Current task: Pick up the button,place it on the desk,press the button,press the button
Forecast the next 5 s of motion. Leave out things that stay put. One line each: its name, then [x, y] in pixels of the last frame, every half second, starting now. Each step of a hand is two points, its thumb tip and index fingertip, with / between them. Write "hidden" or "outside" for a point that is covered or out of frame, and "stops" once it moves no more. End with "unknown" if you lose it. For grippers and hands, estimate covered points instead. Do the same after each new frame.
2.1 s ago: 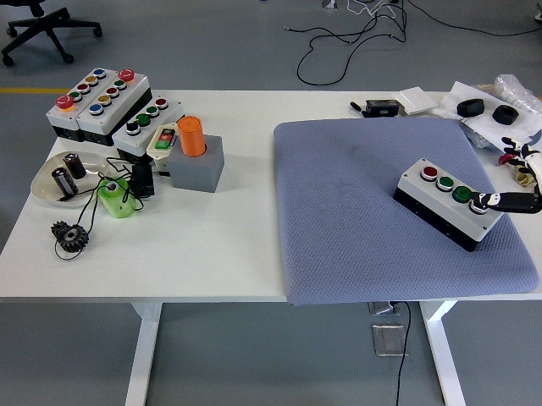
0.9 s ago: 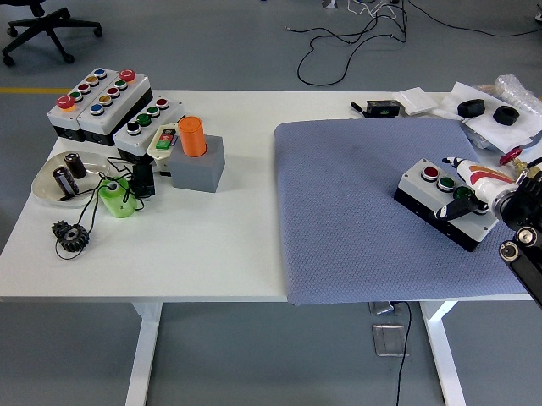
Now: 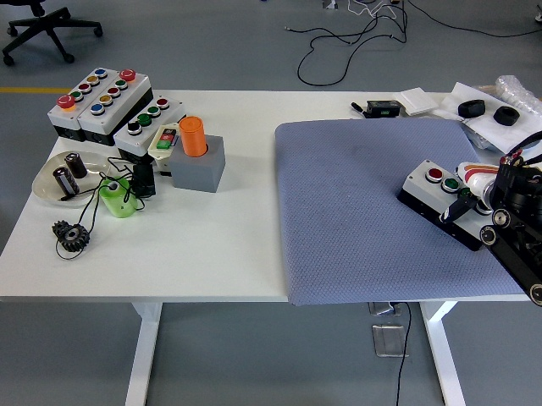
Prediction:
white and black four-button control box: [451, 205] [442, 191] [410, 187] [381, 222] [384, 232] [396, 235] [401, 234] [405, 232] [408, 232] stops
five-fingered robot hand: [441, 221]/[453, 173] [429, 208]/[446, 161] [402, 210]/[403, 157] [383, 245]/[360, 195] [387, 254]/[361, 205] [398, 257]/[374, 206] [403, 256]/[380, 205] [406, 256]/[382, 203] [409, 257]/[379, 204] [409, 257]/[375, 199] [408, 259]/[375, 201]

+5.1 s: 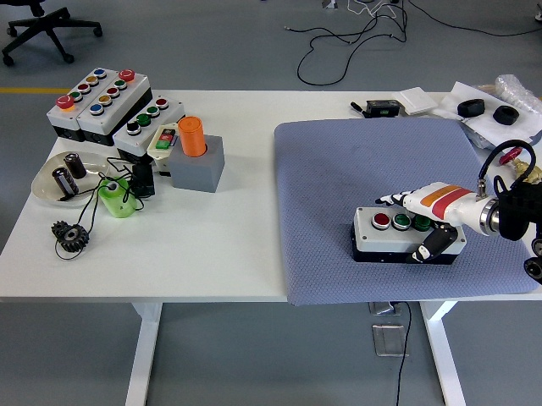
five-fingered robot hand: [407, 260]/[375, 201] [401, 251]/[372, 193] [397, 217]/[381, 147] [395, 220]/[392, 169] [396, 240]/[398, 210] [398, 243]/[403, 217] [399, 245]/[404, 220] [395, 240]/[400, 215] [387, 239]/[392, 214] [378, 244]/[383, 221] [378, 249]/[383, 223]

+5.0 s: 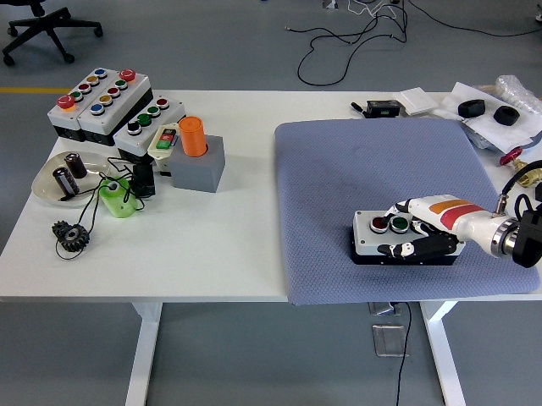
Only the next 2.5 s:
five-fingered robot hand: [378, 249]/[383, 223] [403, 168]/[404, 150] [533, 152]/[496, 86] outside outside outside

